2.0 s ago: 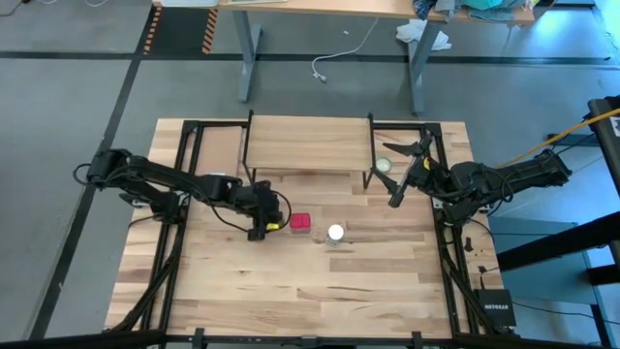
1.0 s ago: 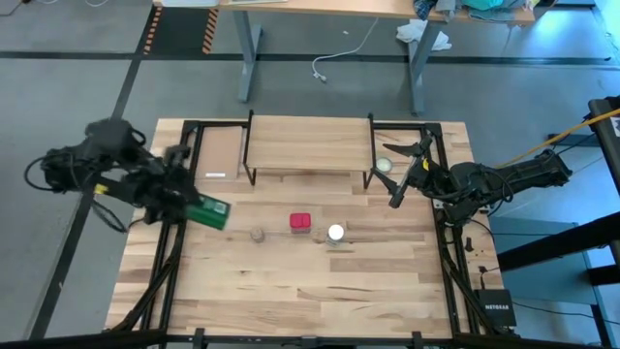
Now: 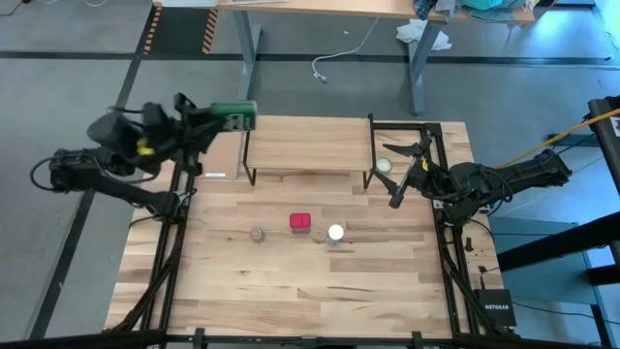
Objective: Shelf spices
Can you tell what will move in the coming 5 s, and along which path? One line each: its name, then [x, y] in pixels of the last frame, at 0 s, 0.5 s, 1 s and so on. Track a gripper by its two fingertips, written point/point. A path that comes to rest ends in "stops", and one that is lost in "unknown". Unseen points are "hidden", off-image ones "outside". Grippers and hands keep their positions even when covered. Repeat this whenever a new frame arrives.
green spice box: [233, 116] [258, 155] [279, 178] [287, 140] [290, 120] [287, 119] [283, 125] [285, 138] [290, 149] [289, 151] [285, 154]
robot's left gripper: [221, 108]/[222, 117] [252, 147]/[255, 152] [283, 177]/[284, 185] [296, 133]/[296, 141] [292, 114]/[293, 121] [289, 113]/[290, 120] [286, 120]/[286, 126] [288, 131]/[287, 137] [293, 144]/[292, 150] [292, 149]/[291, 155] [289, 150]/[287, 160]

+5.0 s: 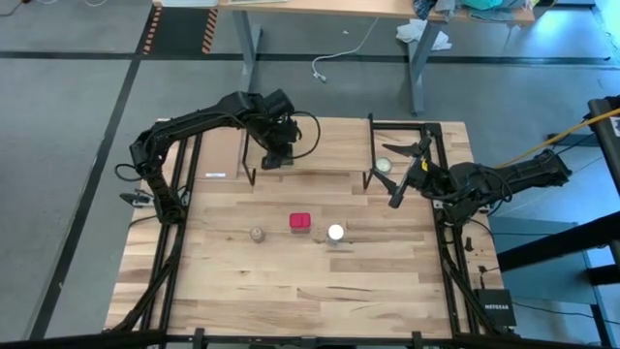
robot's left gripper: [289, 150]/[287, 160] [293, 142]/[292, 153] [291, 124]/[291, 137] [279, 143]/[279, 155] [281, 157]/[281, 158] [279, 155]/[279, 155] [278, 152]/[278, 152] [276, 154]/[276, 154] [262, 190]/[262, 190] [261, 227]/[258, 239] [260, 227]/[256, 246]

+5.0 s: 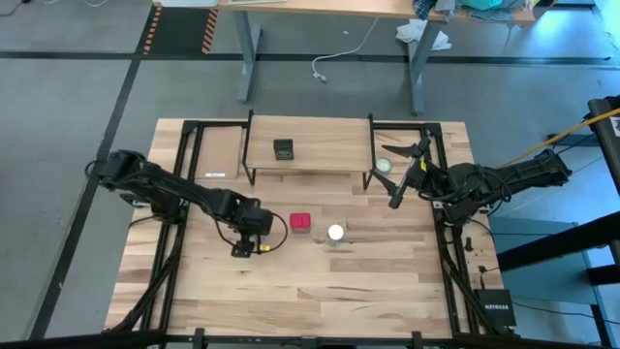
small clear spice jar: hidden hidden [268, 205] [207, 209] [188, 232] [193, 232] [151, 157] [110, 118] hidden hidden hidden
robot's left gripper: [260, 227]/[256, 246] [264, 227]/[262, 237] [268, 210]/[266, 221] [233, 194]/[224, 210] [194, 235]/[184, 244] [198, 230]/[189, 241] [147, 147]/[150, 171] [109, 106]/[110, 130] [193, 128]/[196, 150] [258, 164]/[258, 178] [247, 184]/[246, 196]

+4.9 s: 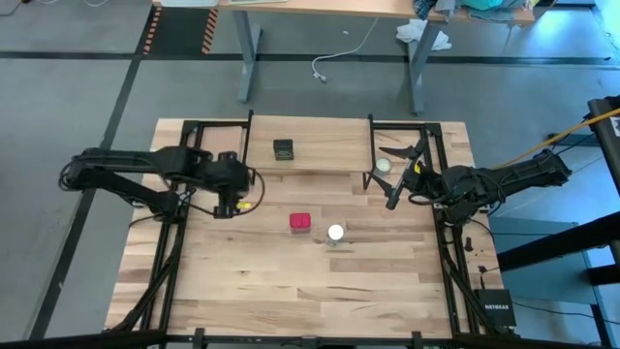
robot's left gripper: [244, 184]/[244, 196] [259, 160]/[258, 171] [261, 150]/[258, 161] [262, 149]/[260, 160] [262, 145]/[260, 160] [268, 138]/[266, 153] [292, 153]/[288, 167] [302, 202]/[299, 207] [297, 203]/[293, 216] [289, 187]/[288, 197] [264, 190]/[265, 197]
robot's right gripper: [368, 171]/[380, 148] [363, 171]/[374, 148] [363, 171]/[374, 148] [363, 171]/[374, 148] [363, 171]/[374, 148] [363, 170]/[375, 148] [363, 171]/[375, 148] [363, 171]/[374, 148] [360, 175]/[371, 151] [326, 202]/[330, 176] [304, 226]/[305, 203]

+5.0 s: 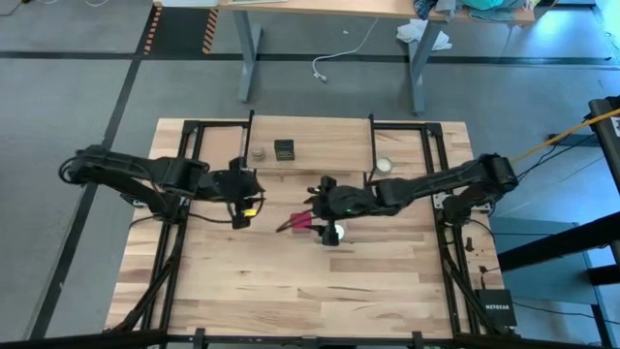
red-lidded spice tin: [300, 223] [300, 223] [301, 221] [301, 221] hidden hidden [306, 151] [310, 149] [316, 152] stops
robot's left gripper: [264, 190]/[265, 197] [266, 192]/[267, 198] [257, 184]/[258, 190] [240, 171]/[241, 176] [237, 171]/[238, 176] stops
robot's right gripper: [304, 226]/[305, 203] [301, 233]/[303, 212] [299, 226]/[300, 206] [301, 230]/[302, 211] [299, 226]/[299, 214] [302, 196]/[302, 181] [308, 158]/[310, 145] [312, 158]/[314, 145] [316, 162]/[320, 140] [327, 142]/[331, 122] [326, 198]/[329, 177]

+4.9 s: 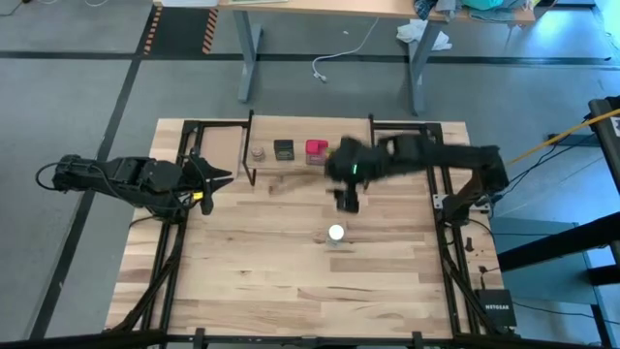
white-capped spice bottle: [335, 236] [335, 236] [335, 236] hidden hidden hidden hidden [352, 151] stops
robot's right gripper: [326, 187]/[329, 166] [334, 235]/[338, 215] [332, 244]/[337, 222] [334, 245]/[338, 226] [334, 243]/[337, 230] [345, 201]/[346, 186] [351, 158]/[352, 144] [354, 156]/[353, 143] [355, 160]/[354, 148] [352, 160]/[352, 146] [352, 160]/[354, 140]

